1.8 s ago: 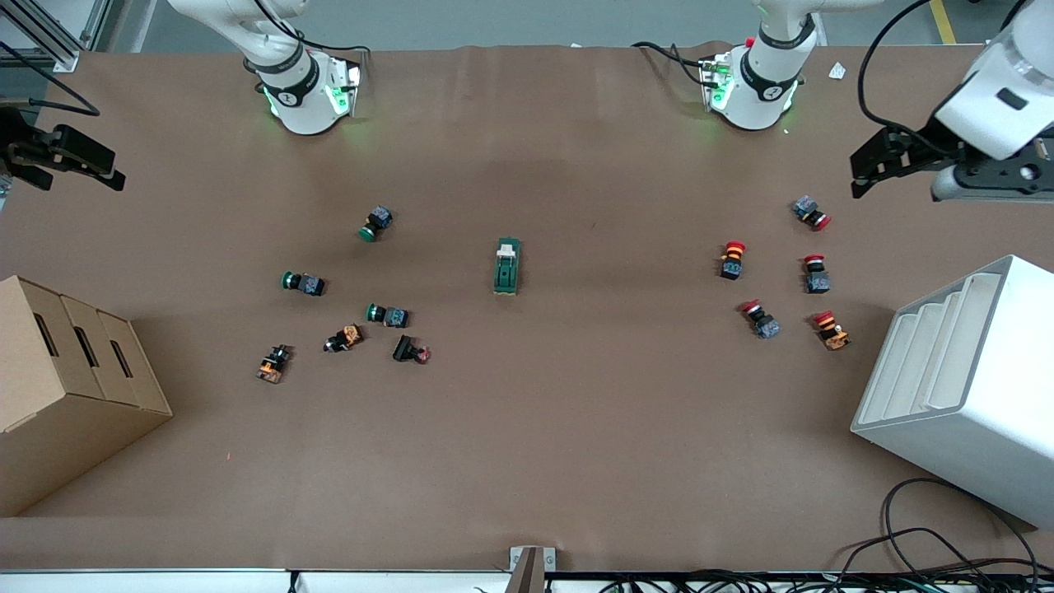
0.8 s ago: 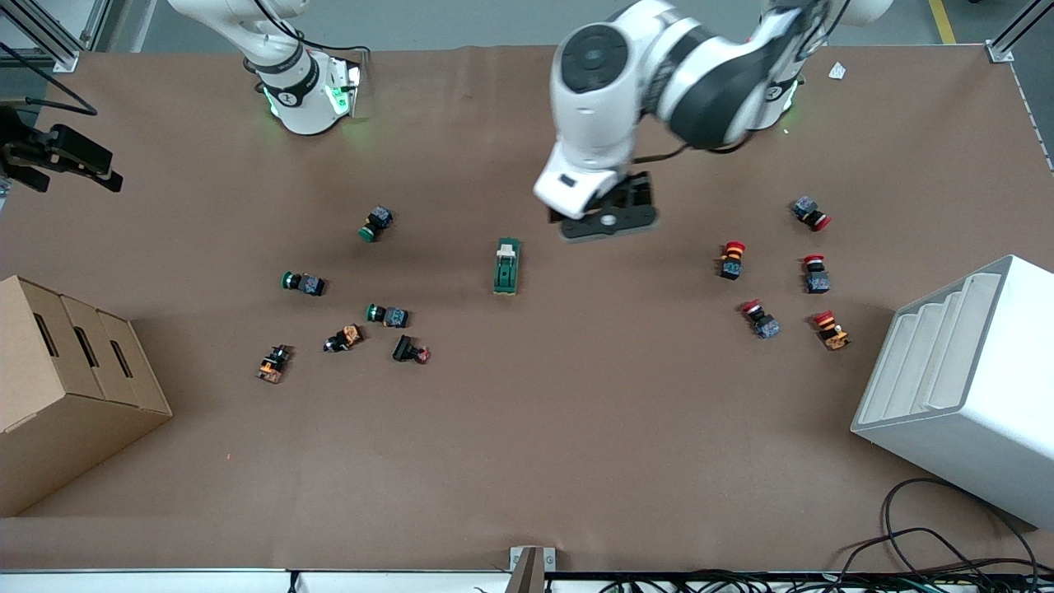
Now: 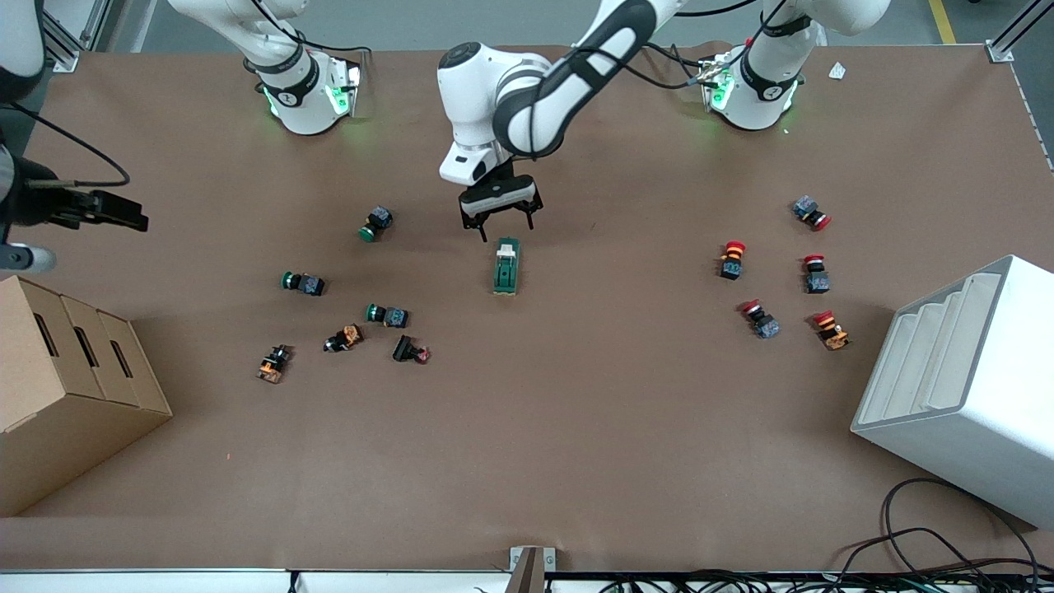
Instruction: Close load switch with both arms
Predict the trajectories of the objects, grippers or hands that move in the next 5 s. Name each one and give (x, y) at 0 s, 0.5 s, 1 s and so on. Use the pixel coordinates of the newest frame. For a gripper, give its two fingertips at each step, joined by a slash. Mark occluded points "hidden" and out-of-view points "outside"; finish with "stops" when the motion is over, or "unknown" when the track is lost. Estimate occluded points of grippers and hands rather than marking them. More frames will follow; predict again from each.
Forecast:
robot's left gripper: (486, 239)/(529, 228) (486, 246)/(526, 242) (492, 246)/(531, 249) stops
robot's right gripper: (80, 222)/(143, 224) (173, 242)/(224, 256) (340, 253)/(381, 275) (446, 268)/(481, 290) (485, 262)/(518, 284) (485, 253)/(516, 275) (497, 248)/(527, 270) (501, 248)/(531, 270) (503, 249)/(531, 272) (503, 249)/(531, 274) (509, 264)/(537, 290)

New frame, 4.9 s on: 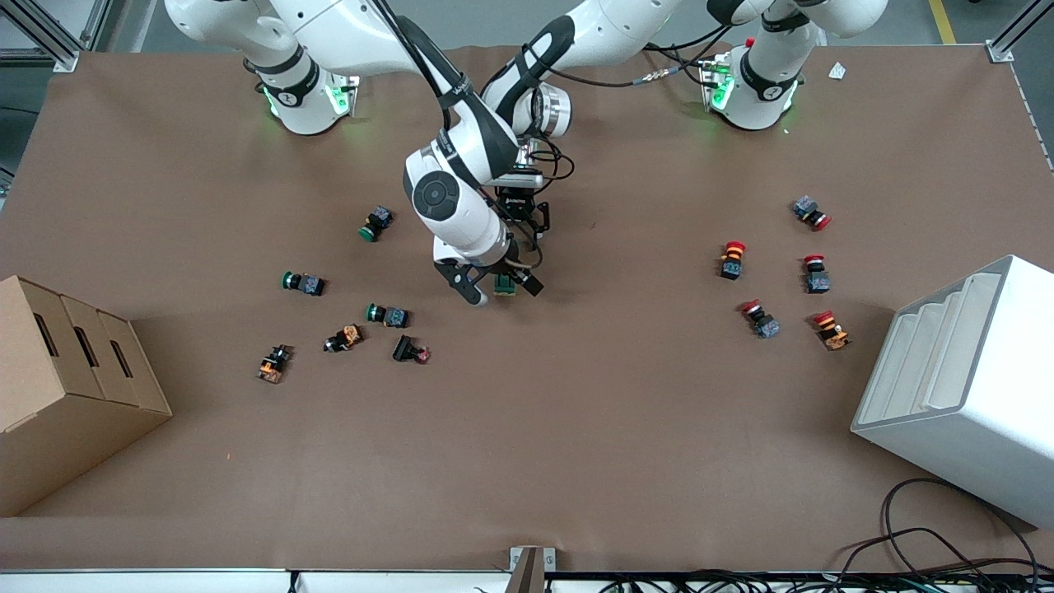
robot's left gripper: (494, 248)/(533, 251) (494, 248)/(533, 251) (494, 248)/(533, 251) (495, 251)/(534, 253) (495, 252)/(534, 255) (496, 254)/(535, 257) (495, 256)/(534, 258) (489, 269)/(530, 268) (474, 272)/(517, 267) (485, 285)/(534, 278) (610, 312)/(673, 308)
robot's right gripper: (508, 263)/(536, 289) (510, 275)/(538, 302) (505, 286)/(532, 313) (504, 289)/(532, 315) (502, 293)/(530, 319) (431, 315)/(467, 340) (280, 334)/(327, 345) (175, 298)/(231, 303) (113, 265)/(177, 268) (57, 247)/(123, 253) (46, 239)/(113, 245)

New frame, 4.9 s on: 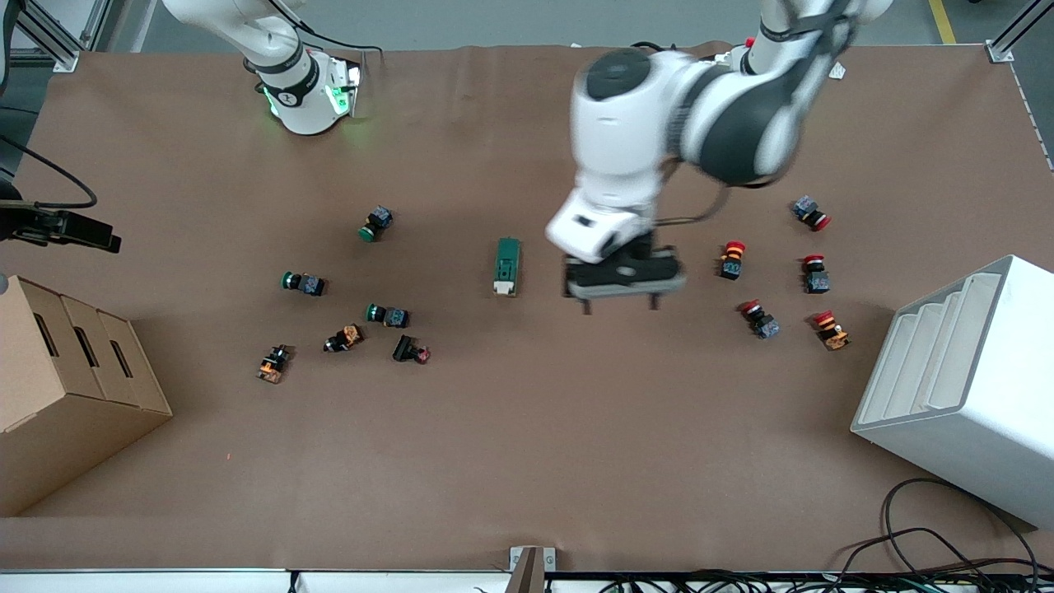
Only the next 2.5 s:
robot's left gripper: (589, 311)/(650, 306) (777, 290)/(849, 294) (848, 218)/(921, 224) (851, 172)/(923, 177) (862, 174)/(935, 179) (862, 192)/(935, 198)
robot's right gripper: (49, 239)/(115, 245) (35, 235)/(104, 241) (42, 224)/(109, 231) (45, 193)/(112, 199) (46, 180)/(114, 186) (44, 167)/(113, 174)

